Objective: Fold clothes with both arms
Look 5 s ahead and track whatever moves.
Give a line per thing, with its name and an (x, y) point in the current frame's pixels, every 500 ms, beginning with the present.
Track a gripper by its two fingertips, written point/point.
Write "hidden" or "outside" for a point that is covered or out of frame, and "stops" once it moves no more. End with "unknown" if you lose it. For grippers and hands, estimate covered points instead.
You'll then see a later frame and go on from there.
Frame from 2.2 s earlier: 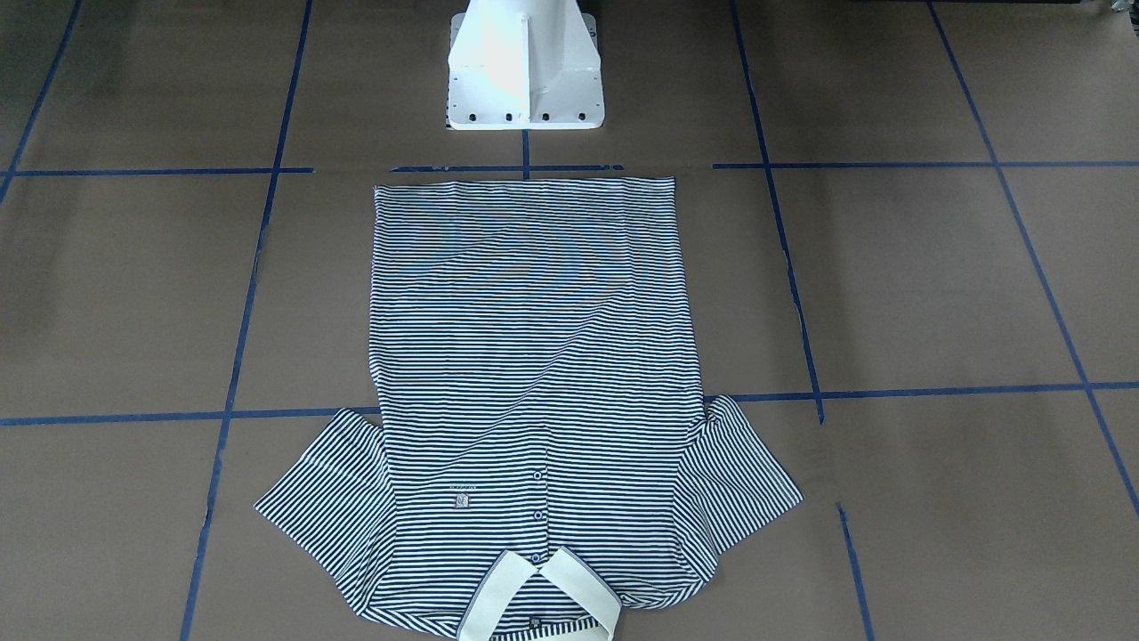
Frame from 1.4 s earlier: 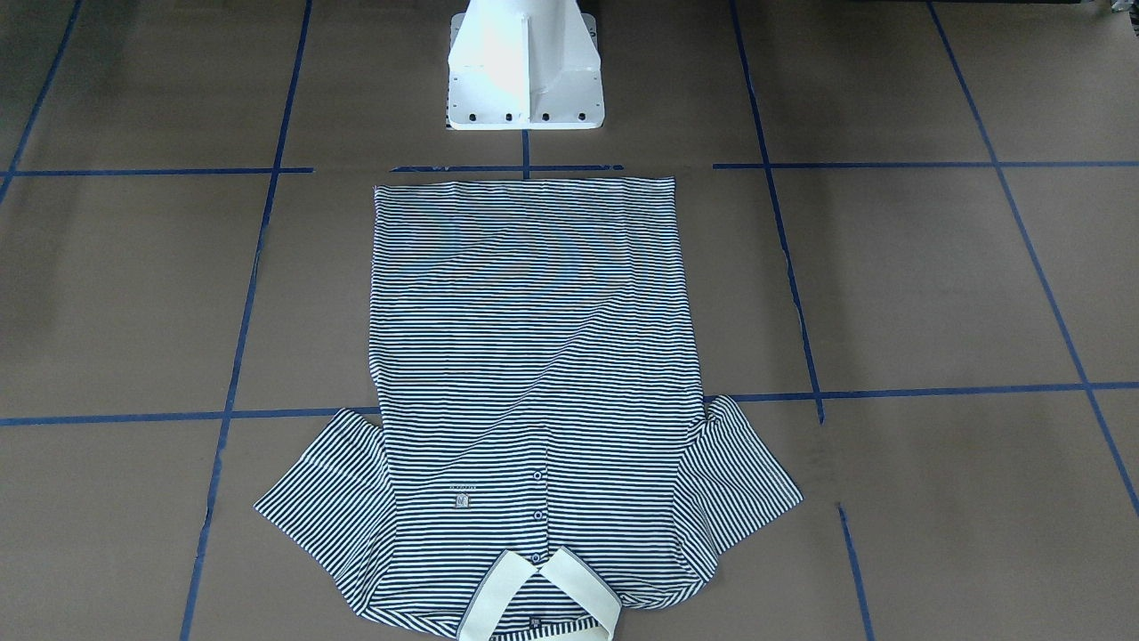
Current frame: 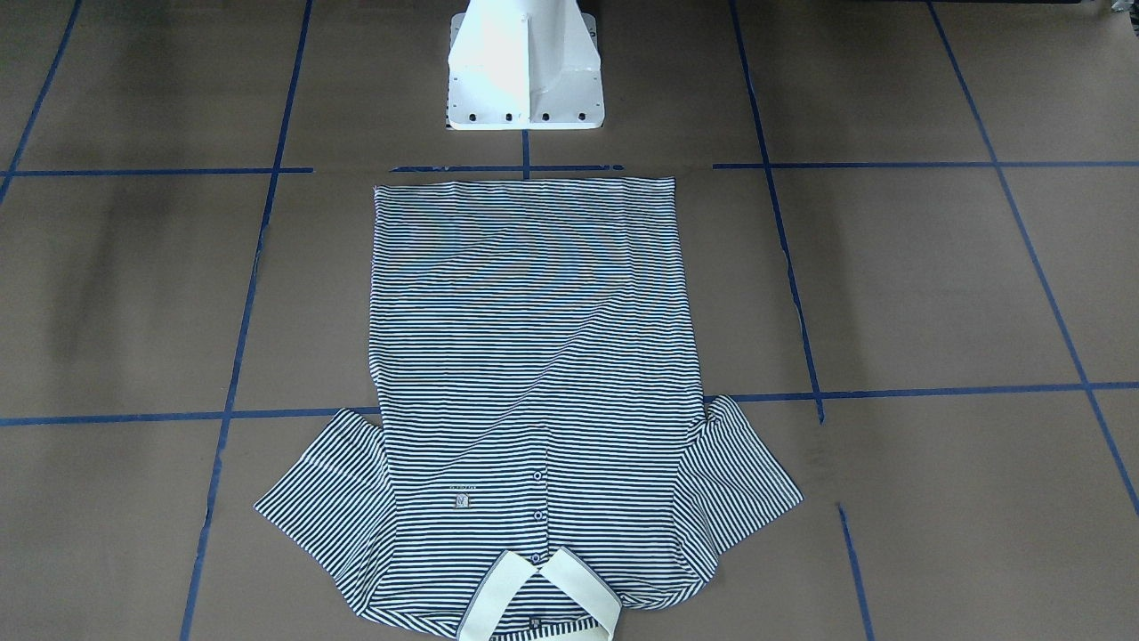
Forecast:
robot's right gripper: outside (181, 457)/(100, 468) (251, 506)/(205, 509) (273, 502)/(235, 505) (290, 507)/(253, 510) (289, 507)/(254, 509) (285, 507)/(252, 509) (274, 509)/(273, 509) (320, 514)/(320, 514) (443, 495)/(443, 495) (487, 488)/(486, 487)

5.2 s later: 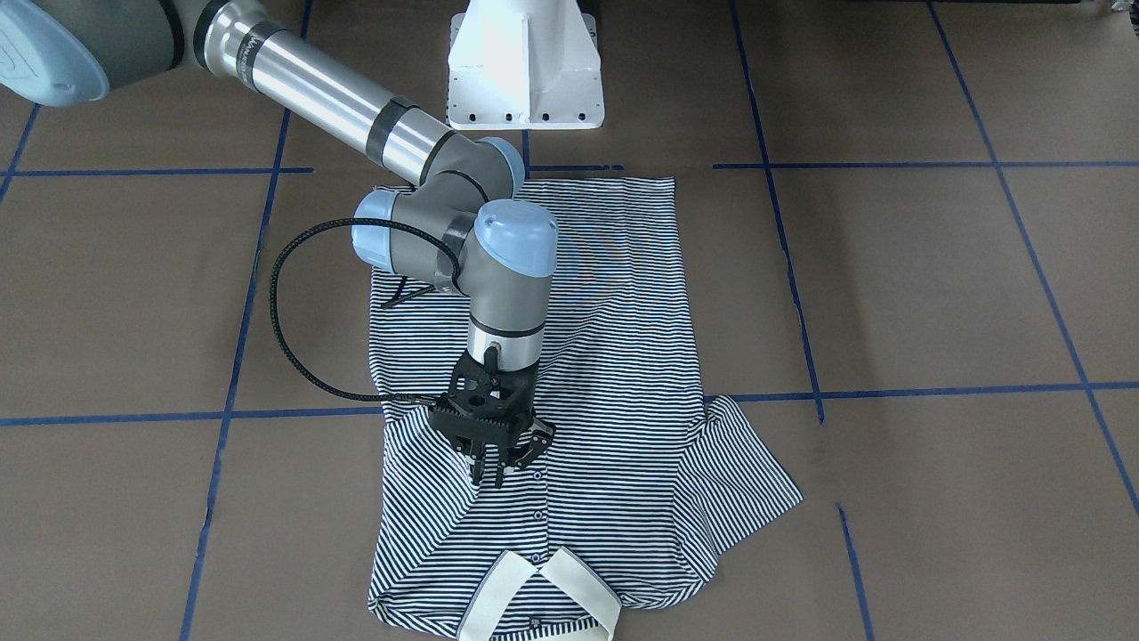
robot's left gripper: outside outside outside/(1131, 336) (1041, 420)/(960, 384) (882, 450)/(832, 439) (820, 497)/(781, 497) (805, 498)/(770, 498) (808, 502)/(776, 501) (806, 502)/(776, 501) (786, 498)/(784, 498) (766, 496)/(765, 496)
robot's right gripper: (498, 487)/(485, 483) (490, 486)/(421, 476) (418, 496)/(330, 494) (259, 496)/(159, 511) (89, 487)/outside (73, 483)/outside stops

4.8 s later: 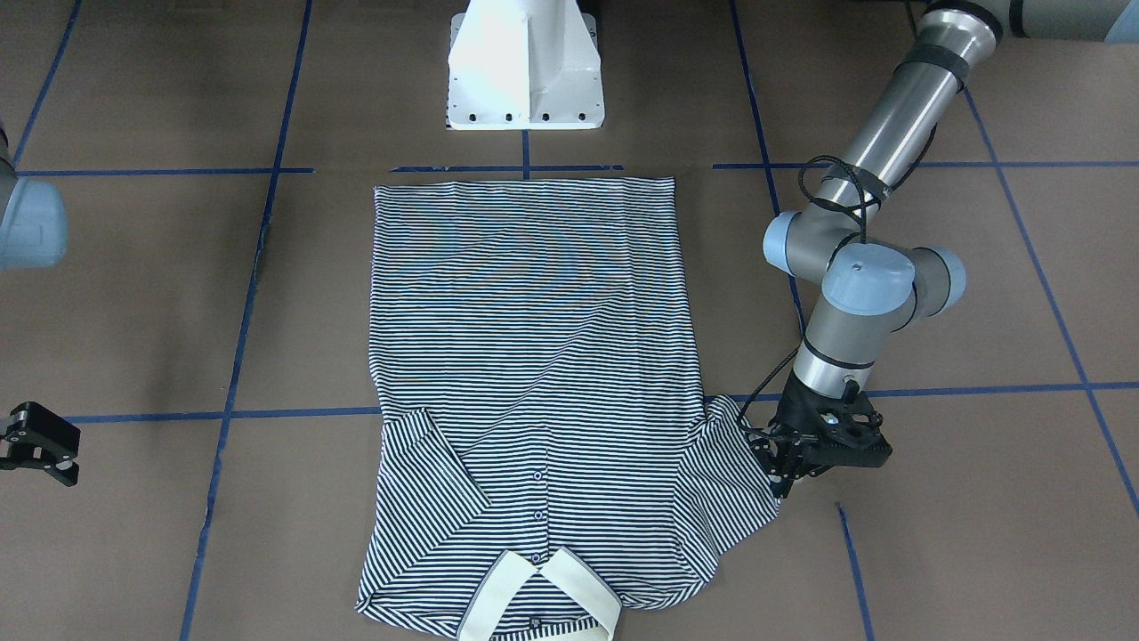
robot's left gripper: (777, 497)/(775, 496) (729, 498)/(727, 498) (639, 496)/(638, 496) (632, 493)/(615, 495) (641, 430)/(571, 422) (681, 335)/(616, 317) (699, 246)/(641, 228) (685, 191)/(643, 184) (674, 182)/(648, 180) stops
robot's right gripper: (71, 482)/outside (71, 482)/outside (72, 482)/outside (75, 481)/outside (158, 453)/(64, 473) (341, 318)/(270, 325) (400, 215)/(341, 214) (411, 200)/(354, 198) stops

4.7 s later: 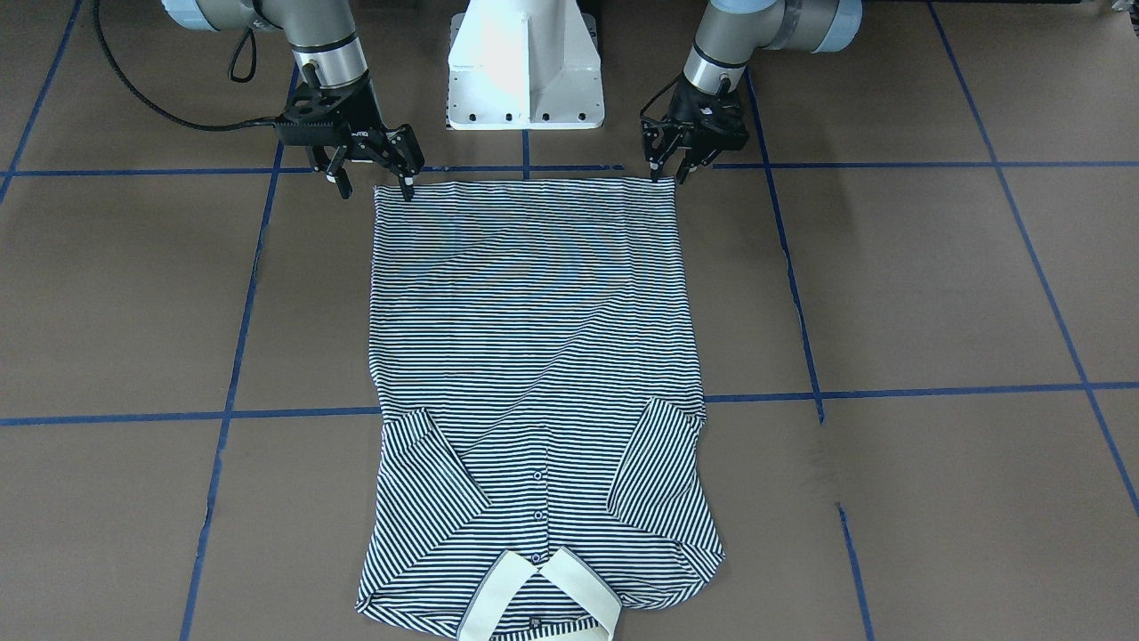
striped polo shirt: (536, 411) (536, 411) (536, 411) (536, 411) (536, 411) (536, 411) (536, 411) (534, 401) (522, 315) (518, 286) (522, 323)
robot's left gripper: (675, 184)/(652, 182) (673, 187)/(652, 185) (663, 187)/(662, 187) (659, 184)/(658, 184) (654, 183)/(653, 182) (651, 182)/(650, 182) (650, 182)/(649, 182) (647, 178)/(646, 178) (648, 84)/(646, 84) (665, 45)/(664, 45) (698, 151)/(697, 151)
robot's right gripper: (410, 201)/(353, 199) (410, 201)/(353, 200) (409, 202)/(351, 200) (418, 196)/(368, 193) (408, 206)/(373, 202) (403, 205)/(370, 200) (398, 203)/(382, 201) (394, 193)/(393, 193) (368, 94)/(367, 94) (333, 42)/(331, 42) (328, 125)/(326, 124)

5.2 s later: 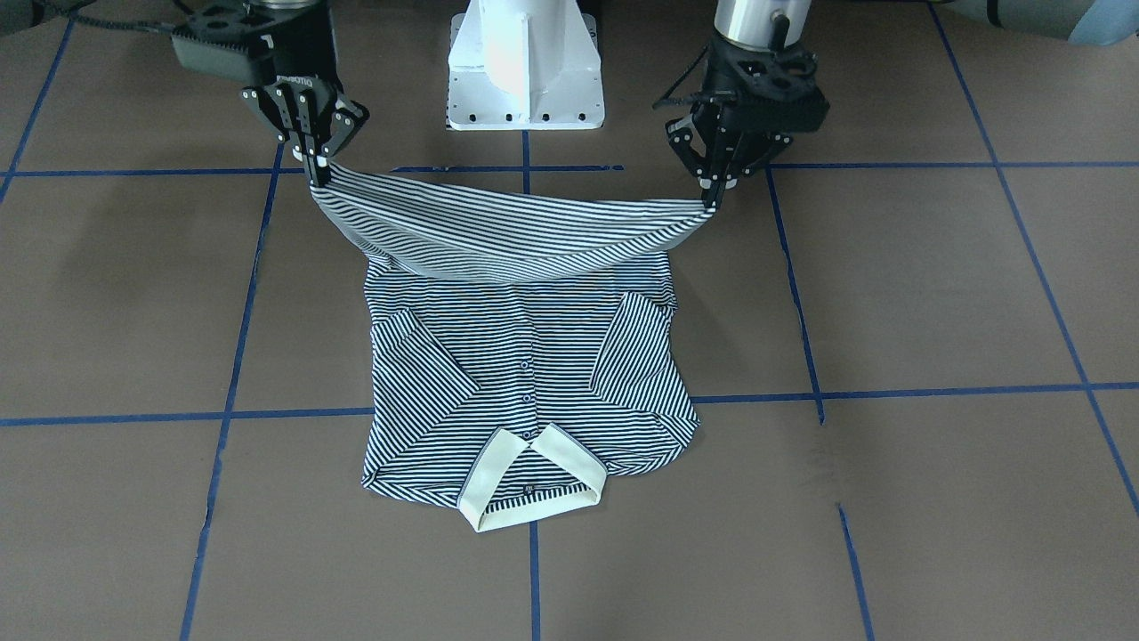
striped polo shirt: (523, 340) (526, 363) (529, 385) (529, 385) (529, 385) (529, 385) (529, 385) (529, 385) (530, 386) (534, 390) (573, 418)
robot's left gripper: (709, 204)/(708, 204) (711, 321)/(710, 321) (713, 403)/(712, 403) (719, 432)/(717, 432) (740, 417)/(694, 413) (757, 353)/(691, 341) (693, 290)/(654, 285) (667, 279)/(650, 277) (657, 276)/(656, 276) (685, 300)/(684, 300) (770, 393)/(769, 393)
robot's right gripper: (322, 178)/(320, 177) (341, 315)/(340, 315) (366, 406)/(364, 406) (359, 436)/(357, 436) (381, 435)/(338, 428) (365, 408)/(290, 407) stops

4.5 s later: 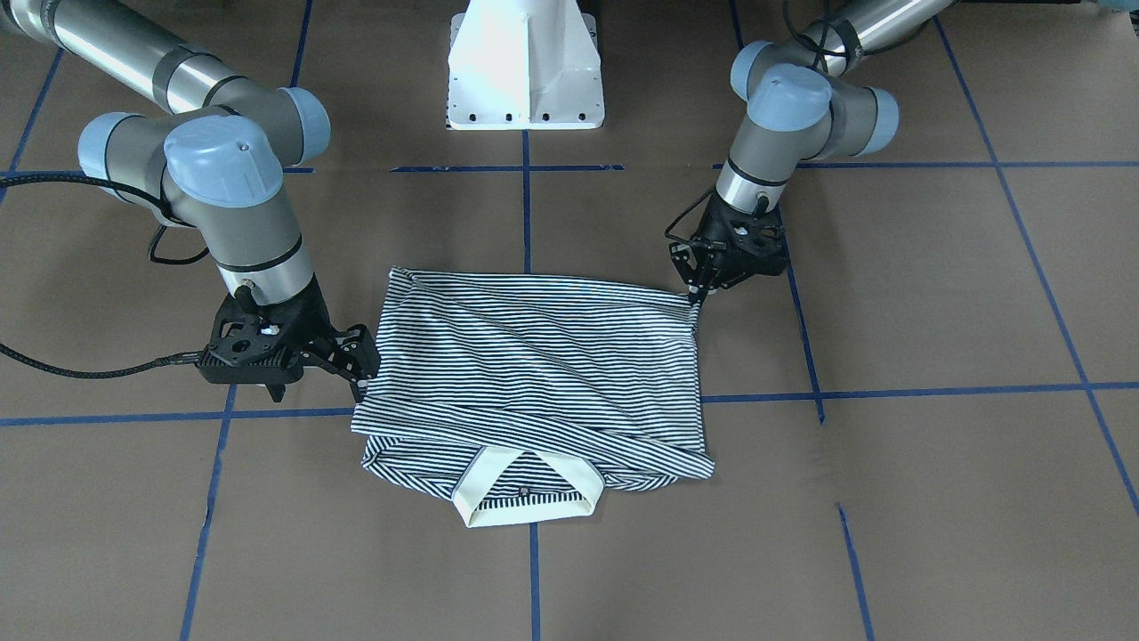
striped polo shirt: (534, 390) (576, 420) (616, 449) (623, 455) (629, 461) (632, 463) (632, 463) (632, 463) (625, 459) (612, 451) (579, 436)
robot's left gripper: (692, 306)/(691, 306) (776, 404)/(775, 404) (804, 529)/(803, 529) (843, 540)/(818, 537) (869, 507)/(798, 494) (867, 501)/(794, 488) stops
robot's right gripper: (361, 400)/(286, 400) (360, 401)/(285, 400) (359, 400)/(285, 398) (392, 390)/(322, 385) (483, 417)/(429, 403) (512, 467)/(478, 456) (508, 470)/(474, 459) (507, 466)/(474, 455) (491, 465)/(487, 463) (485, 444)/(482, 443) (435, 377)/(432, 377)

